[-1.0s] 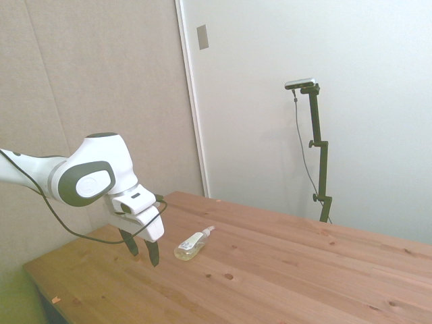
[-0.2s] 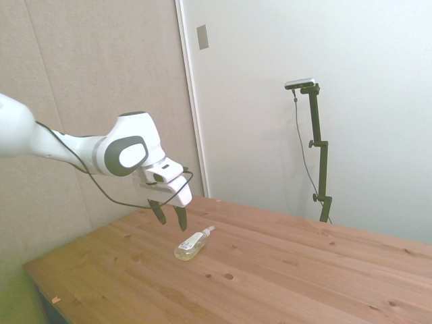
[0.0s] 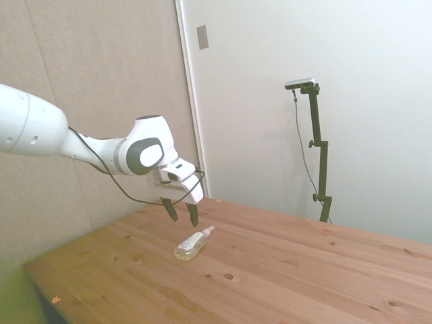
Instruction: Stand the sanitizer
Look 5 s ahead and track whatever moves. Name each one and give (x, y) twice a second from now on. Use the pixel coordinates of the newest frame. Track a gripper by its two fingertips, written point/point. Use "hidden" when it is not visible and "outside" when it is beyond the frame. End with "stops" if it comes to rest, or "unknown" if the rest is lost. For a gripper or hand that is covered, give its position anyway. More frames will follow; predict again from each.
clear sanitizer pump bottle: (193, 245) (193, 245) (193, 245) (194, 245) (194, 245) (195, 244) (195, 241) (208, 226) (224, 214) stops
gripper: (196, 223)/(178, 218) (216, 225)/(200, 220) (222, 230)/(206, 225) (223, 233)/(208, 228) (221, 233)/(209, 229) (219, 233)/(213, 230) (215, 230)/(215, 230) (225, 202)/(225, 202) (232, 188)/(232, 188) (227, 195)/(227, 194) (226, 197)/(226, 197)

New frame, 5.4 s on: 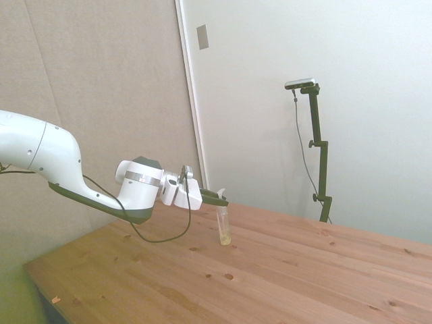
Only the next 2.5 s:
gripper: (225, 202)/(224, 199) (217, 199)/(215, 195) (200, 211)/(191, 202) (181, 225)/(166, 217) (181, 227)/(161, 220) (169, 242)/(148, 234)

